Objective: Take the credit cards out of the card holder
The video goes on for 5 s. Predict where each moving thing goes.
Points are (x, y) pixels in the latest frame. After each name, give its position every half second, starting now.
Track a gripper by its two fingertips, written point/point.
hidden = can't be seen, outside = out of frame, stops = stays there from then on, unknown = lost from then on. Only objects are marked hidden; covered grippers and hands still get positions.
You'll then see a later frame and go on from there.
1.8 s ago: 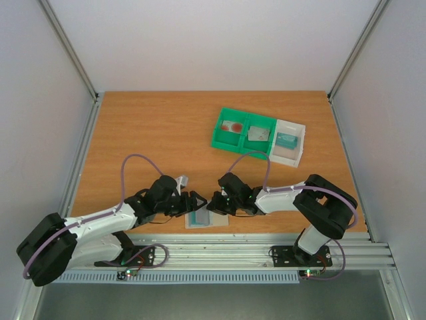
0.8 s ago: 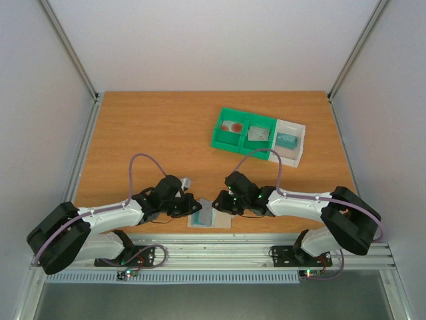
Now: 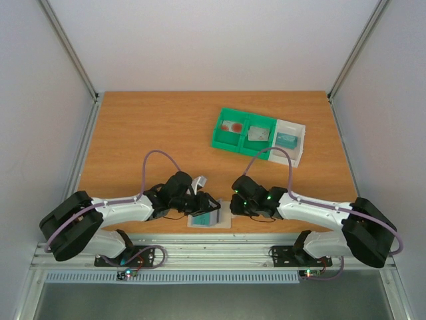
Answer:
robot's left gripper: (214, 209)/(220, 207) (206, 206)/(213, 203) (204, 208)/(211, 206) (206, 209)/(212, 207) (210, 209)/(215, 207) (211, 209)/(211, 209) (200, 211)/(205, 210) (202, 211)/(208, 210) (207, 212)/(213, 211) (208, 212)/(215, 210) (213, 212)/(218, 210)
robot's right gripper: (231, 208)/(235, 207) (228, 206)/(232, 205) (221, 209)/(224, 208) (222, 212)/(224, 212) stops

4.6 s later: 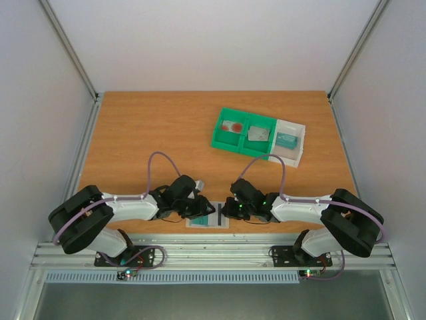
robot's left gripper: (208, 212)/(215, 210) (213, 211)/(218, 209) (205, 212)/(211, 210) (202, 210)/(208, 209) (204, 213)/(210, 211) (206, 214)/(206, 214) (205, 214)/(206, 213) (200, 214)/(206, 212) (203, 214)/(203, 214) (205, 211)/(205, 211) (198, 213)/(204, 210)

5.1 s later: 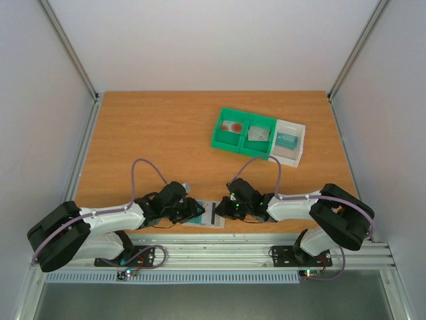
white card with black stripe: (209, 213) (208, 213) (208, 213) (208, 213) (207, 213) (205, 211) (203, 208) (203, 195) (207, 191) stops
robot's left gripper: (198, 213)/(204, 211) (202, 213)/(206, 211) (202, 212)/(202, 212) (203, 214)/(204, 214) (205, 211)/(208, 209) (204, 209)/(204, 209) (199, 202)/(199, 202) (196, 191)/(196, 191) (203, 192)/(203, 192) stops
robot's right gripper: (215, 213)/(216, 212) (215, 213)/(216, 213) (215, 213)/(216, 212) (214, 213)/(216, 212) (213, 212)/(215, 212) (213, 212)/(214, 212) (219, 213)/(222, 212) (214, 189)/(219, 189) (217, 186)/(222, 188) (211, 181)/(216, 184) (207, 184)/(212, 186)

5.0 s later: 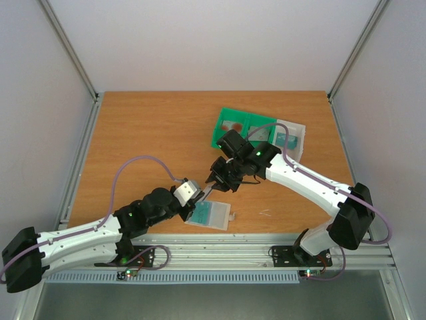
white card with black stripe: (207, 191) (206, 191) (206, 187) (212, 178) (229, 150) (257, 133) (261, 131) (260, 131) stops
robot's left gripper: (203, 193)/(203, 193) (203, 193)/(203, 193) (192, 183)/(203, 194) (175, 176)/(196, 186) (176, 175)/(195, 177) (175, 187)/(193, 185) (179, 198)/(195, 195) (183, 198)/(198, 194) (185, 199)/(198, 194) (186, 201)/(198, 196) (193, 208)/(204, 203)
robot's right gripper: (207, 184)/(212, 186) (207, 186)/(209, 187) (212, 186)/(212, 186) (219, 177)/(219, 177) (236, 154)/(236, 154) (264, 133)/(264, 133) (265, 131)/(265, 131) (263, 131)/(263, 131) (262, 131)/(264, 131) (264, 130)/(269, 131) (259, 141)/(264, 142)

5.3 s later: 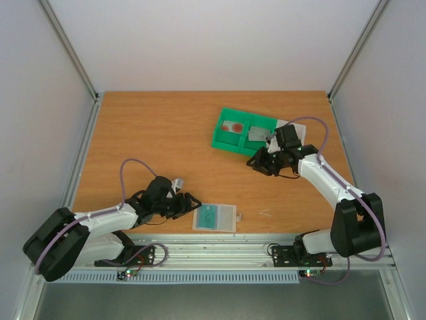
teal VIP card: (208, 217) (208, 217) (208, 217) (208, 217) (208, 216) (207, 216) (208, 215) (212, 213) (215, 209) stops
robot's left gripper: (191, 209)/(201, 204) (196, 206)/(196, 206) (200, 210)/(200, 210) (199, 212)/(199, 212) (199, 212)/(199, 212) (199, 211)/(199, 211) (198, 211)/(198, 211) (198, 211)/(198, 211) (196, 211)/(199, 210) (197, 198)/(204, 198) (199, 199)/(204, 203)
robot's right gripper: (247, 166)/(252, 166) (222, 194)/(227, 193) (215, 206)/(218, 205) (216, 210)/(218, 209) (214, 209)/(216, 209) (213, 208)/(213, 208) (215, 207)/(215, 207) (219, 207)/(219, 207) (220, 199)/(220, 199) (225, 193)/(225, 193) (221, 200)/(221, 200)

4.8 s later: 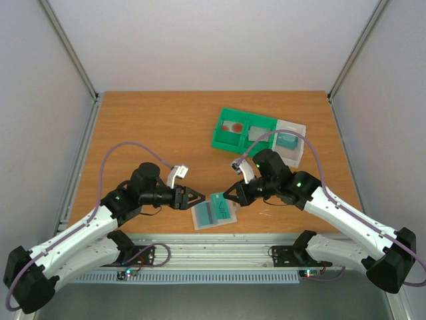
teal VIP card: (220, 206) (214, 212) (213, 209) (213, 196) (208, 173) (200, 159) (199, 159) (198, 159) (199, 159) (208, 162) (230, 151)
robot's left gripper: (198, 196)/(204, 198) (202, 206)/(204, 208) (203, 208)/(203, 208) (203, 194)/(203, 194) (197, 172)/(197, 172) (190, 164)/(190, 164) (189, 163)/(189, 163) (189, 163)/(189, 163) (189, 164)/(189, 164) (187, 171)/(196, 165) (183, 183)/(200, 180)
robot's right gripper: (225, 196)/(225, 196) (218, 202)/(218, 202) (218, 200)/(218, 200) (222, 189)/(229, 181) (221, 178)/(229, 176) (208, 172)/(213, 171) (205, 173)/(207, 173) (205, 172)/(207, 171) (207, 169)/(207, 169) (218, 172)/(218, 172) (236, 157)/(236, 157)

